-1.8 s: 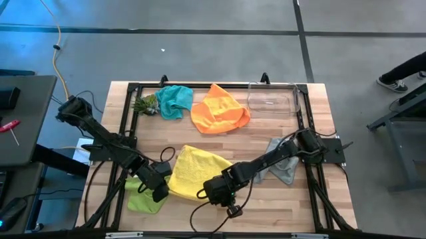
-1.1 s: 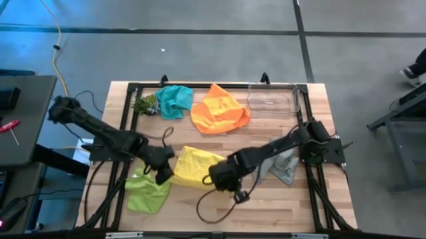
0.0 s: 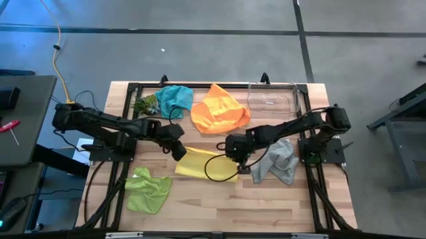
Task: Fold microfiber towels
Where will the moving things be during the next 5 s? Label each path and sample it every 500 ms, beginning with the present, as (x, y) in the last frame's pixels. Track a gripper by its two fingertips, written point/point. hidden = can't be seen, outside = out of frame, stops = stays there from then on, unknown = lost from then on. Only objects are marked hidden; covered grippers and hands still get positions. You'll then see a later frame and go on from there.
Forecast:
robot's left gripper: (183, 148)/(183, 148) (182, 145)/(183, 146) (176, 140)/(179, 144) (181, 144)/(182, 147) (179, 164)/(181, 170) (168, 170)/(174, 174) (175, 163)/(182, 166) (178, 157)/(179, 165) (181, 165)/(177, 177) stops
robot's right gripper: (234, 162)/(234, 162) (235, 160)/(235, 159) (239, 154)/(239, 146) (247, 159)/(249, 151) (244, 170)/(247, 162) (244, 168)/(246, 160) (243, 167)/(246, 160) (237, 168)/(239, 160) (231, 157)/(234, 150) stops

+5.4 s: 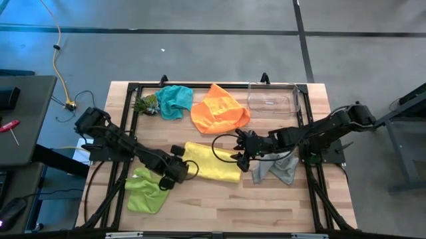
robot's left gripper: (181, 167)/(180, 170) (179, 168)/(179, 168) (175, 171)/(175, 173) (168, 168)/(166, 175) (197, 157)/(197, 159) (194, 167)/(194, 168) stops
robot's right gripper: (231, 157)/(234, 150) (233, 158)/(235, 152) (236, 154)/(237, 152) (236, 153)/(238, 149) (245, 155)/(246, 153) (242, 157)/(242, 157) (222, 161)/(222, 161) (225, 158)/(225, 158) (243, 169)/(243, 169) (237, 167)/(243, 168) (235, 165)/(240, 168)

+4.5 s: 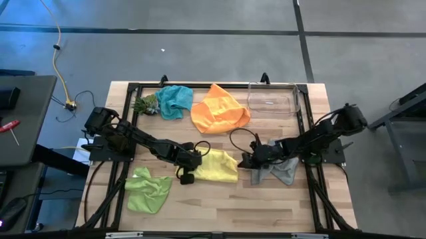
robot's right gripper: (237, 167)/(243, 168) (235, 165)/(240, 168) (232, 157)/(237, 162) (227, 140)/(229, 144) (236, 156)/(242, 159) (230, 163)/(238, 166) (223, 151)/(229, 155) (226, 139)/(231, 142) (229, 142)/(234, 142) (229, 146)/(234, 144) (229, 146)/(234, 144)

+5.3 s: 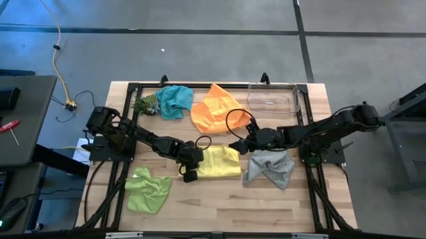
robot's right gripper: (229, 146)/(234, 144) (229, 146)/(234, 144) (229, 146)/(234, 144) (229, 146)/(234, 144) (229, 146)/(234, 144) (229, 147)/(233, 144) (229, 147)/(233, 145) (223, 149)/(228, 142) (227, 159)/(231, 151) (223, 159)/(227, 151) (234, 147)/(238, 138)

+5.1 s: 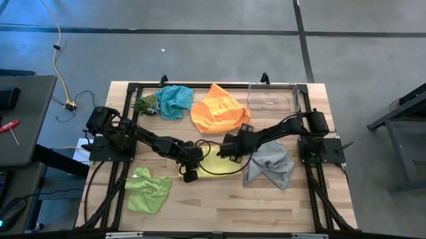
robot's right gripper: (238, 144)/(241, 135) (248, 137)/(254, 128) (247, 152)/(253, 147) (242, 158)/(248, 155) (236, 160)/(242, 157) (236, 167)/(241, 162) (238, 172)/(241, 165) (241, 174)/(242, 164) (240, 176)/(240, 166) (243, 174)/(243, 170) (246, 171)/(246, 171)

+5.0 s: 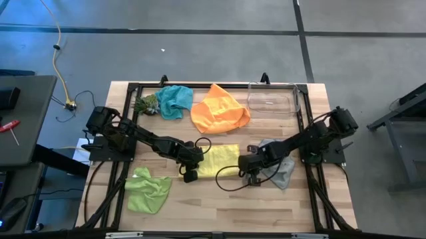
gray towel: (272, 163) (286, 161) stops
robot's right gripper: (246, 171)/(246, 171) (268, 168)/(268, 168) (249, 159)/(250, 159) (237, 164)/(243, 163) (231, 162)/(237, 162) (233, 161)/(235, 161) (238, 159)/(238, 159) (239, 159)/(240, 159) (246, 157)/(246, 157) (247, 154)/(247, 154) (240, 155)/(240, 155)

